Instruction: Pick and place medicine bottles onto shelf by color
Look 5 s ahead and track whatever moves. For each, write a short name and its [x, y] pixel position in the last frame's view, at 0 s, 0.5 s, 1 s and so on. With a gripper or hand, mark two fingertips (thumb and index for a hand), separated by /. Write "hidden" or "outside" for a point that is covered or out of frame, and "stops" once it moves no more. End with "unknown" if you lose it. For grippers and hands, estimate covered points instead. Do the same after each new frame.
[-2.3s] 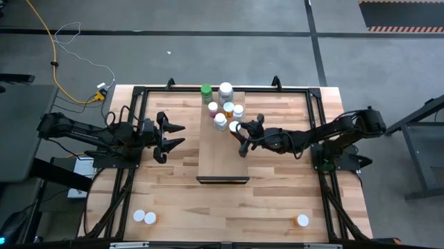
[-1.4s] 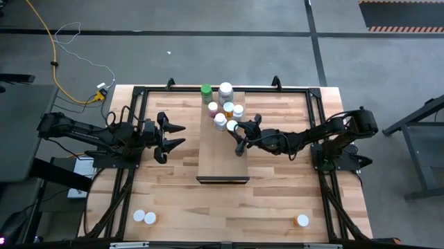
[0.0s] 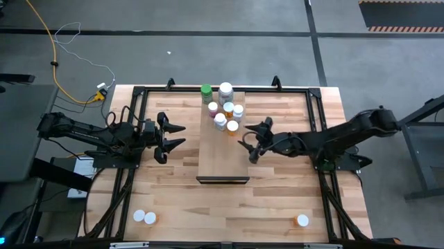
robot's left gripper: [186, 129]/[186, 139] [186, 129]/[185, 139] [186, 132]/[186, 142] [187, 132]/[186, 142] [187, 132]/[186, 142] [187, 132]/[187, 142] [187, 132]/[187, 143] [188, 135]/[188, 145] [188, 140]/[187, 151] stops
robot's right gripper: [238, 140]/[244, 127] [255, 138]/[262, 127] [257, 138]/[262, 126] [255, 145]/[259, 132] [275, 172]/[282, 164] [298, 219]/[312, 213] [296, 221]/[311, 218] stops

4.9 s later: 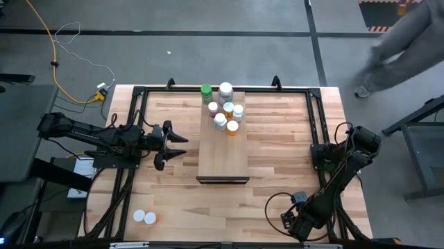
orange pill bottle with white cap: hidden hidden hidden hidden [281, 201] [250, 158] hidden hidden [234, 133] stops
orange pill bottle: [402, 9] hidden hidden hidden hidden [436, 104] [440, 122] [443, 133] [395, 178] hidden hidden
human hand: outside outside outside outside outside [430, 113]/[419, 129] [440, 131]/[432, 148] [443, 140]/[443, 162] [386, 174]/[402, 185] outside outside
robot's right gripper: [296, 223]/[310, 220] [296, 223]/[311, 220] [297, 223]/[310, 220] [296, 225]/[306, 221] [281, 206]/[288, 199] [252, 164]/[259, 154] [243, 142]/[249, 134] [243, 135]/[250, 127] [239, 142]/[246, 134] [235, 146]/[241, 138] [240, 146]/[246, 138]

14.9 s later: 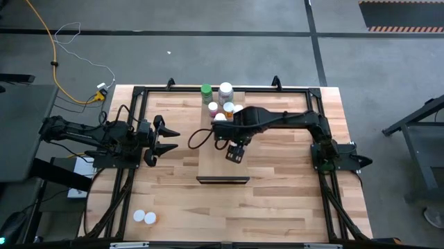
robot's left gripper: [180, 135]/[178, 145] [180, 135]/[178, 145] [180, 133]/[179, 143] [180, 133]/[179, 143] [182, 134]/[181, 144] [183, 160]/[178, 171] [166, 193]/[160, 209] [151, 207]/[147, 223] [152, 212]/[148, 227] stops
robot's right gripper: [235, 150]/[240, 138] [243, 143]/[248, 130] [266, 147]/[272, 136] [263, 142]/[265, 130] stops

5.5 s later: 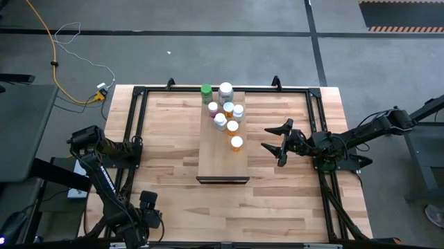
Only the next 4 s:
orange pill bottle with white cap: hidden hidden [173, 165] hidden hidden hidden hidden hidden [223, 138]
robot's left gripper: [153, 213]/[149, 224] [156, 211]/[152, 221] [159, 177]/[157, 189] [184, 143]/[184, 154] [214, 137]/[213, 148] [220, 133]/[218, 143] [221, 132]/[219, 143] [224, 131]/[222, 143] [218, 120]/[216, 135]

